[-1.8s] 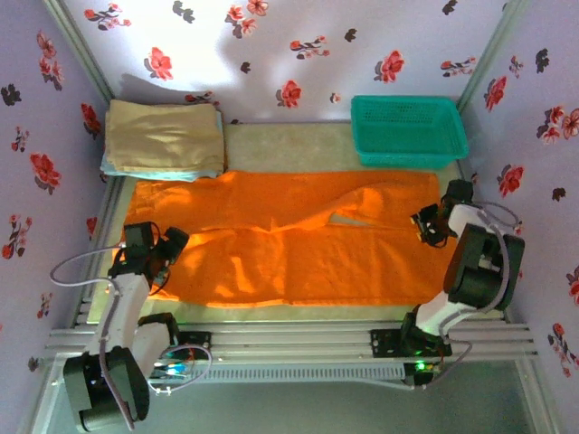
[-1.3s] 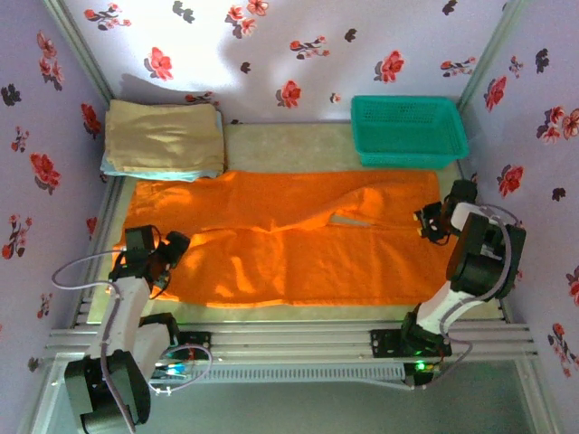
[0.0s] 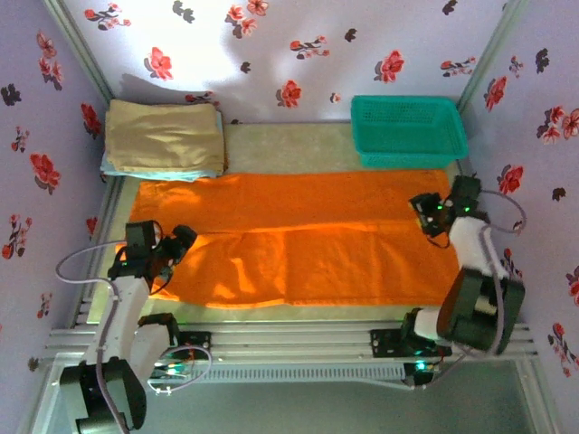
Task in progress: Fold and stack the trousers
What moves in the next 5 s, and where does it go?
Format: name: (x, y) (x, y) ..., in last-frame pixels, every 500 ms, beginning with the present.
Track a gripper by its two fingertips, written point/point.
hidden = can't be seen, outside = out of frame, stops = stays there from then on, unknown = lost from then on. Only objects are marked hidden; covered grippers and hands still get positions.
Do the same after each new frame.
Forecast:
robot's left gripper: (175, 261)/(192, 237) (178, 261)/(193, 236) (175, 278)/(187, 254) (172, 259)/(185, 235) (179, 238)/(193, 215) (180, 241)/(196, 216) (131, 281)/(140, 246) (128, 307)/(129, 274) (133, 309)/(133, 290) (127, 283)/(127, 283) (130, 267)/(130, 267)
robot's right gripper: (412, 205)/(418, 219) (375, 255)/(375, 256) (391, 256)/(391, 257) (387, 221)/(390, 225) (348, 207)/(348, 207) (357, 204)/(358, 205) (345, 201)/(348, 203) (351, 224)/(356, 227) (360, 227)/(366, 232) (397, 231)/(397, 232) (397, 272)/(400, 277)

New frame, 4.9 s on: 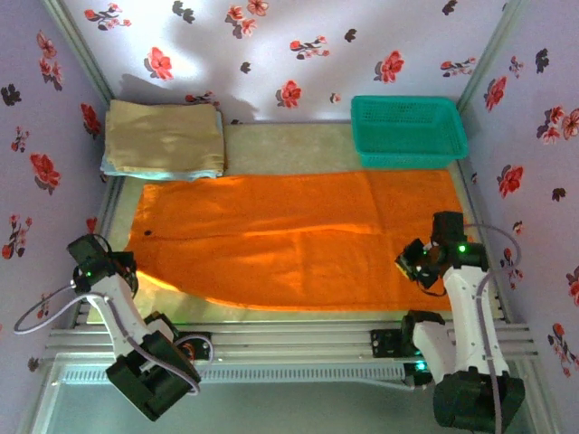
orange trousers: (308, 242) (308, 242) (309, 242) (309, 241) (310, 239) (310, 236) (308, 226) (292, 216) (289, 211) stops
robot's left gripper: (129, 269)/(129, 268) (130, 261)/(130, 261) (130, 258)/(130, 257) (131, 256)/(131, 256) (129, 252)/(129, 252) (127, 250)/(127, 250) (114, 226)/(114, 226) (116, 180)/(116, 180) (125, 174)/(125, 174) (137, 170)/(137, 170) (133, 185)/(141, 168)
robot's right gripper: (399, 264)/(401, 267) (386, 287)/(393, 297) (374, 296)/(381, 307) (370, 305)/(379, 316) (373, 306)/(374, 307) (382, 289)/(382, 290) (401, 263)/(402, 264) (382, 196)/(383, 196) (367, 165)/(367, 165) (360, 169)/(360, 169) (359, 167)/(366, 167)

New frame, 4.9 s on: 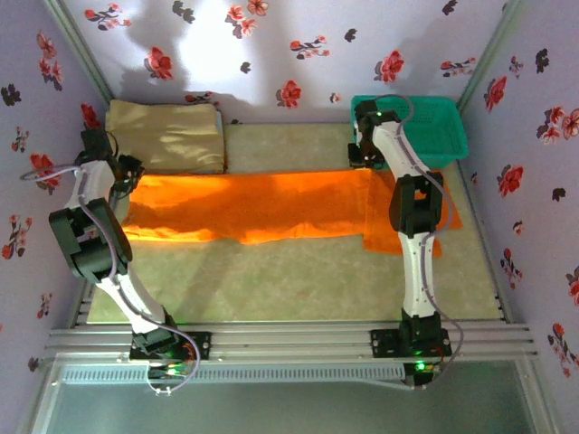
orange trousers: (291, 208) (291, 208) (292, 209) (295, 213) (296, 215) (295, 216) (295, 216) (294, 231) (295, 247) stops
robot's left gripper: (137, 178)/(139, 174) (144, 204)/(156, 179) (169, 260)/(174, 248) (156, 255)/(156, 255) (163, 260)/(168, 243) (166, 254)/(172, 232) (171, 238)/(173, 230) (156, 247)/(156, 246) (155, 283)/(159, 256) (147, 250)/(154, 218) (163, 249)/(171, 220)
robot's right gripper: (359, 168)/(362, 168) (334, 169)/(346, 169) (300, 213)/(306, 213) (304, 224)/(310, 224) (304, 224)/(310, 224) (304, 224)/(310, 224) (305, 224)/(310, 224) (307, 241)/(311, 242) (323, 247)/(334, 248) (368, 282)/(381, 285) (369, 292)/(370, 292)

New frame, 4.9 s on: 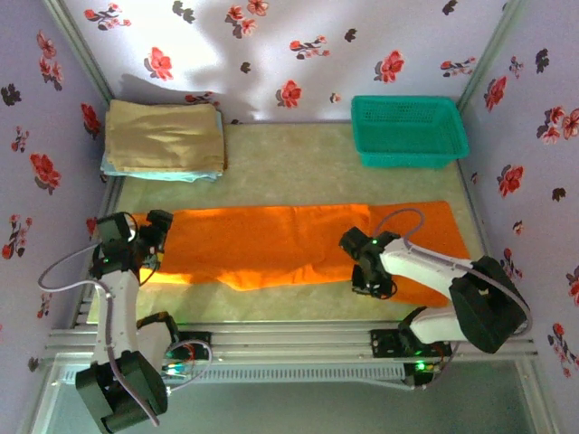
robot's left gripper: (162, 249)/(170, 219) (165, 245)/(173, 216) (170, 241)/(178, 213) (179, 241)/(190, 214) (216, 258)/(241, 248) (258, 253)/(287, 259) (265, 248)/(293, 257) (304, 251)/(330, 274) (306, 260)/(324, 277) (304, 268)/(315, 279) (294, 258)/(310, 272)
robot's right gripper: (366, 293)/(371, 294) (392, 245)/(392, 245) (443, 213)/(443, 213) (445, 195)/(458, 198) (375, 257)/(387, 259) (358, 272)/(374, 288) (361, 261)/(368, 271) (361, 253)/(367, 262) (360, 248)/(366, 257) (361, 265)/(371, 282) (357, 254)/(364, 267)

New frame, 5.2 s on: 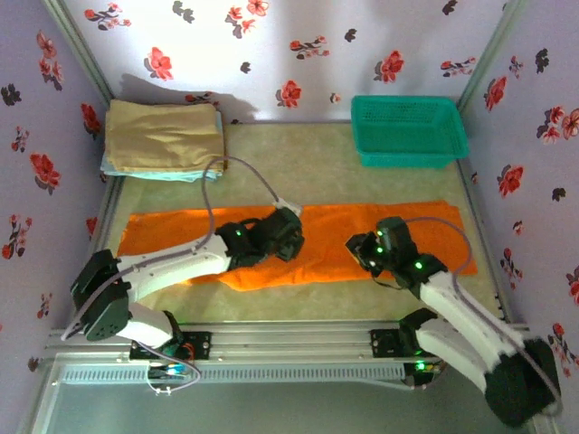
orange trousers: (293, 244) (294, 246) (282, 241) (280, 241) (279, 239) (267, 240) (255, 241) (254, 241) (252, 241) (243, 240) (223, 239)
robot's left gripper: (277, 230)/(297, 240) (253, 251)/(271, 253) (232, 248)/(256, 248) (260, 258)/(283, 259) (264, 261)/(286, 260) (226, 263)/(252, 260) (216, 239)/(245, 233) (203, 231)/(232, 223) stops
robot's right gripper: (348, 245)/(353, 251) (348, 263)/(348, 264) (367, 244)/(368, 244) (346, 265)/(347, 265) (356, 260)/(357, 260) (383, 202)/(397, 212) (411, 230)/(428, 243) (413, 237)/(413, 238) (407, 226)/(408, 227) (375, 219)/(376, 220) (318, 206)/(319, 207)

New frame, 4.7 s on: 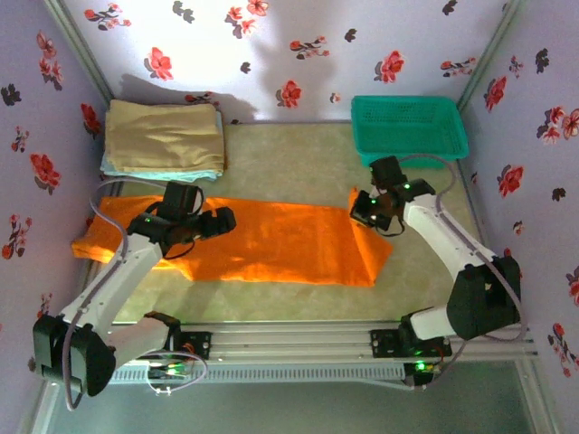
orange trousers: (236, 240) (214, 239) (202, 238) stops
robot's left gripper: (202, 229)/(230, 220) (199, 236)/(225, 224) (192, 256)/(216, 240) (189, 256)/(213, 239) (200, 238)/(226, 228) (245, 235)/(275, 242) (221, 250)/(245, 258) (176, 269)/(204, 263) (174, 246)/(204, 235) (205, 226)/(232, 221) (223, 220)/(224, 220)
robot's right gripper: (355, 218)/(356, 219) (291, 210)/(293, 211) (248, 211)/(249, 211) (229, 212)/(239, 217) (269, 191)/(283, 199) (320, 226)/(333, 235) (322, 220)/(334, 229) (320, 221)/(332, 230) (307, 238)/(320, 246) (312, 234)/(326, 242) (315, 234)/(329, 241)

